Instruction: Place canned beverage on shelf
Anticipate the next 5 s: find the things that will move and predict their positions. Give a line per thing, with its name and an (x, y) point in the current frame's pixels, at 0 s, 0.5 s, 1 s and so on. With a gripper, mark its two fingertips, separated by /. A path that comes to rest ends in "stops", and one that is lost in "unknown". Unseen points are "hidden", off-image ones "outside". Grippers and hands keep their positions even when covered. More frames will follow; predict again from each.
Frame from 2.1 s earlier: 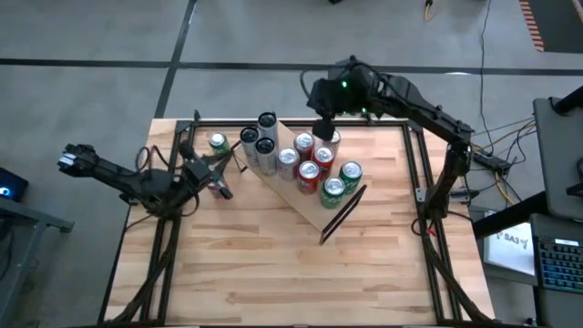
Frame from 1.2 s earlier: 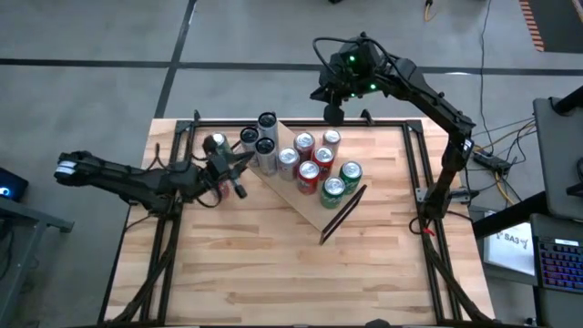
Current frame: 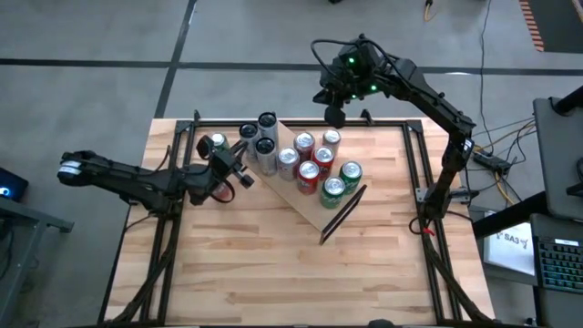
robot's left gripper: (247, 143)/(247, 143) (250, 153)/(250, 153) (251, 157)/(251, 157) (251, 157)/(251, 157) (250, 154)/(250, 154) (247, 149)/(247, 149) stops
robot's right gripper: (314, 101)/(314, 101) (342, 94)/(342, 94) (345, 103)/(345, 103) (350, 119)/(350, 119) (354, 126)/(354, 126) (356, 122)/(356, 122) (354, 125)/(354, 125) (356, 139)/(356, 139) (355, 144)/(355, 144) (348, 146)/(348, 146) (342, 148)/(342, 148)

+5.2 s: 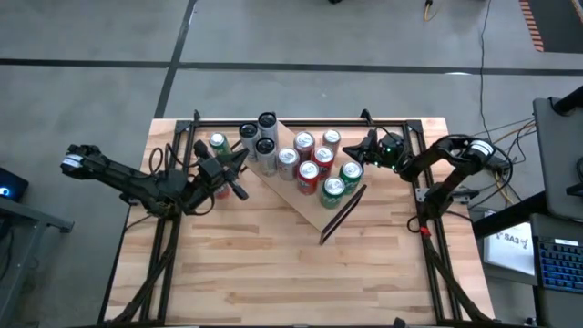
silver soda can with red lettering: (331, 144) (331, 144) (331, 144) (330, 144) (329, 143) (330, 141) (339, 126) (349, 109) (358, 86) (350, 96) (339, 128)
robot's right gripper: (342, 148)/(342, 148) (340, 152)/(344, 145) (336, 156)/(343, 140) (331, 155)/(337, 139) (326, 151)/(332, 136) (326, 148)/(331, 137) (335, 131)/(342, 120) (344, 115)/(353, 103) (352, 95)/(362, 82) (348, 104)/(352, 88) (339, 137)/(338, 118)

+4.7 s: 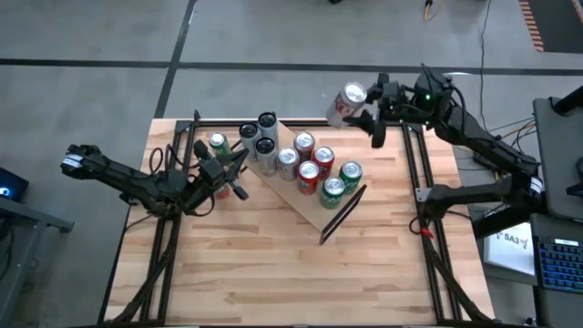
silver soda can with red lettering: (346, 105) (334, 143) (331, 182) (326, 214) (319, 232) (312, 234) (309, 235) (309, 236) (307, 235) (307, 234) (302, 228)
robot's left gripper: (248, 149)/(248, 149) (254, 163)/(254, 163) (270, 206)/(270, 206) (281, 219)/(281, 219) (300, 223)/(301, 232) (304, 223)/(307, 250) (307, 223)/(311, 250) (310, 222)/(315, 248) (311, 222)/(316, 251) (311, 223)/(315, 247) (308, 219)/(313, 242)
robot's right gripper: (343, 116)/(345, 99) (336, 153)/(332, 134) (326, 198)/(319, 176) (328, 229)/(320, 207) (324, 244)/(318, 223) (319, 242)/(315, 222) (312, 242)/(309, 222) (311, 242)/(308, 221) (310, 240)/(307, 220) (310, 240)/(308, 219) (312, 241)/(309, 215)

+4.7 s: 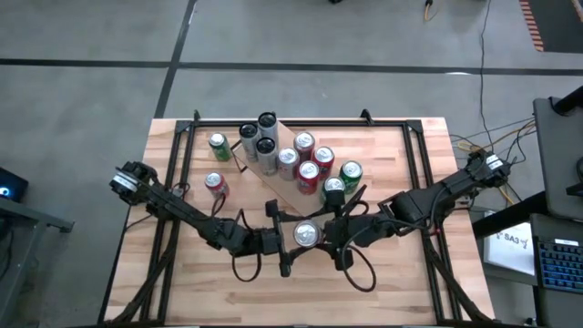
silver soda can with red lettering: (307, 233) (298, 224) (291, 214) (286, 204) (282, 193) (280, 187) stops
robot's left gripper: (310, 222)/(315, 245) (302, 213)/(309, 236) (289, 199)/(297, 221) (267, 184)/(276, 203) (274, 177)/(283, 194) (281, 174)/(291, 190) (280, 175)/(291, 192) (280, 172)/(291, 189) stops
robot's right gripper: (310, 242)/(308, 217) (314, 239)/(311, 212) (326, 227)/(323, 200) (327, 212)/(326, 185) (325, 206)/(326, 181) stops

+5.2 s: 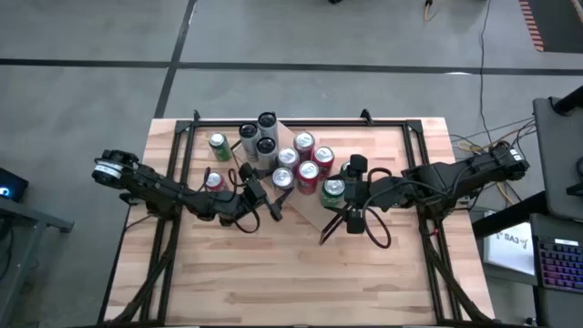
robot's left gripper: (280, 168)/(293, 186) (280, 166)/(293, 185) (276, 164)/(290, 184) (263, 180)/(278, 200) (265, 211)/(265, 221) (265, 195)/(265, 195) (278, 200)/(278, 200) (279, 191)/(279, 191) (275, 185)/(275, 185) (270, 182)/(270, 182) (259, 177)/(259, 177)
robot's right gripper: (325, 206)/(326, 181) (325, 206)/(326, 181) (325, 206)/(326, 181) (322, 205)/(323, 180) (320, 204)/(321, 179) (308, 187)/(309, 168) (306, 179)/(306, 179) (307, 178)/(307, 178) (307, 170)/(307, 170) (293, 134)/(293, 134) (287, 141)/(287, 141)

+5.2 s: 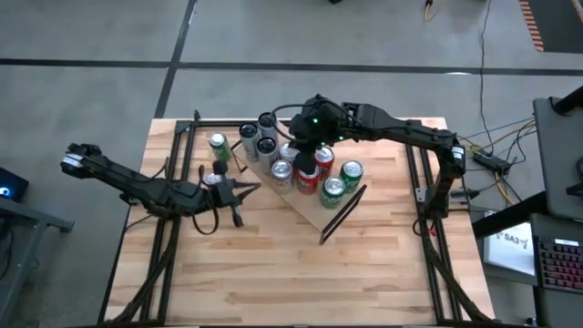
robot's left gripper: (260, 182)/(260, 182) (275, 193)/(275, 193) (280, 189)/(280, 189) (280, 185)/(280, 185) (277, 184)/(277, 184) (275, 184)/(275, 184) (270, 184)/(270, 184) (270, 184)/(270, 184) (270, 184)/(270, 184) (265, 181)/(265, 181) (255, 173)/(255, 173)
robot's right gripper: (290, 145)/(290, 145) (291, 147)/(291, 147) (294, 149)/(294, 149) (295, 150)/(295, 150) (295, 149)/(295, 149) (284, 136)/(284, 136) (287, 145)/(287, 145) (289, 150)/(289, 150) (291, 141)/(291, 141) (301, 123)/(301, 123) (313, 153)/(313, 153)

